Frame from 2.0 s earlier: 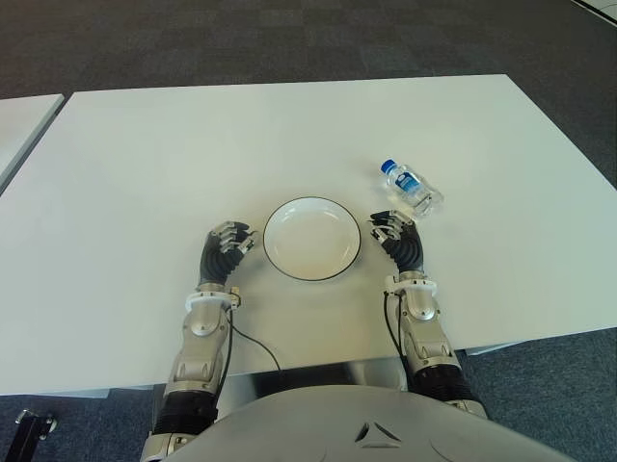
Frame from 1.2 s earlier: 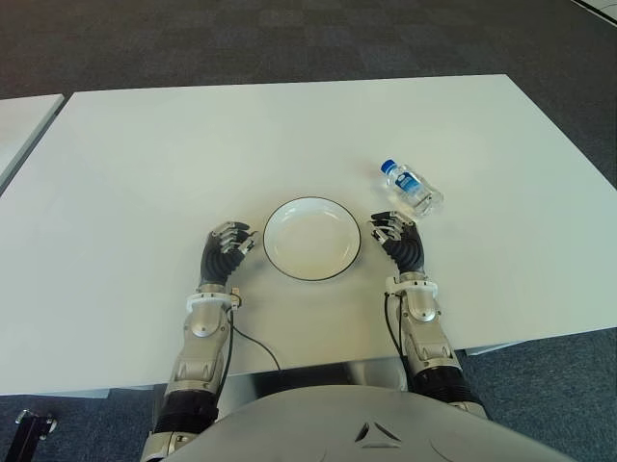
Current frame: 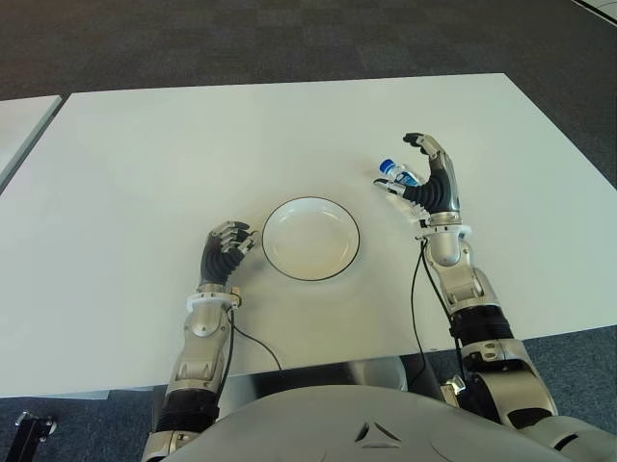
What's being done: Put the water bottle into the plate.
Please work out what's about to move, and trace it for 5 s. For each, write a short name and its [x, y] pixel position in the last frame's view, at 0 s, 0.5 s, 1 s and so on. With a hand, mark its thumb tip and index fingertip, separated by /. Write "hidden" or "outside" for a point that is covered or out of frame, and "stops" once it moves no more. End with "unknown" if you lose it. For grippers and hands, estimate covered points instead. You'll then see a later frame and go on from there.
left robot hand: [256, 233]/[249, 227] [254, 232]/[247, 227] [252, 233]/[245, 227] [250, 233]/[244, 228] [249, 234]/[242, 228] [249, 234]/[242, 228] [249, 234]/[242, 228] [247, 234]/[241, 228] stops
right robot hand: [375, 182]/[404, 138] [381, 157]/[423, 101] [381, 168]/[416, 121] [381, 179]/[410, 141] [381, 191]/[403, 161] [380, 194]/[401, 163] [381, 199]/[402, 166] [384, 203]/[404, 170] [388, 202]/[415, 172] stops

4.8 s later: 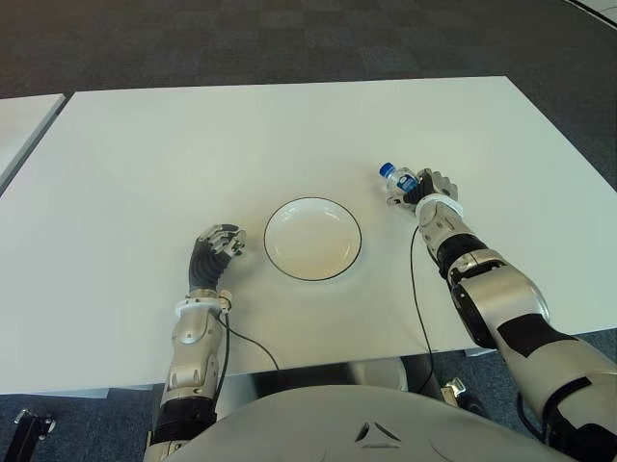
clear water bottle with blue cap: [414, 189] [411, 187] [388, 182] [354, 190] [321, 198] [310, 207] [306, 217] [301, 227] stops
left robot hand: [244, 233]/[238, 228] [243, 233]/[237, 228] [242, 232]/[236, 227] [240, 231]/[234, 227] [238, 230]/[232, 226] [237, 230]/[230, 226] stops
right robot hand: [389, 201]/[418, 173] [386, 198]/[416, 171] [362, 195]/[389, 166] [337, 209]/[354, 172] [311, 223]/[319, 178] [305, 234]/[308, 187] [303, 243]/[304, 196] [302, 252]/[299, 206] [300, 256]/[292, 208] [294, 255]/[288, 208] [288, 252]/[286, 207]

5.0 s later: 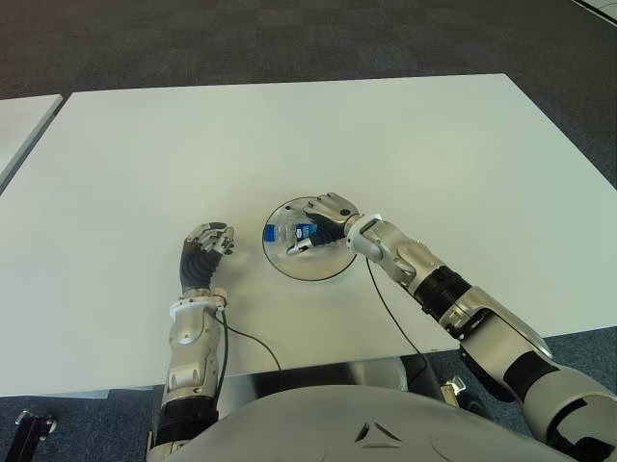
right robot hand: [287, 252]/[285, 207] [290, 249]/[289, 204] [293, 245]/[295, 196] [300, 240]/[307, 184] [309, 241]/[321, 183] [322, 241]/[343, 183] [339, 242]/[371, 188] [354, 241]/[386, 201] [356, 243]/[382, 211] [358, 245]/[377, 222] [359, 247]/[375, 228]

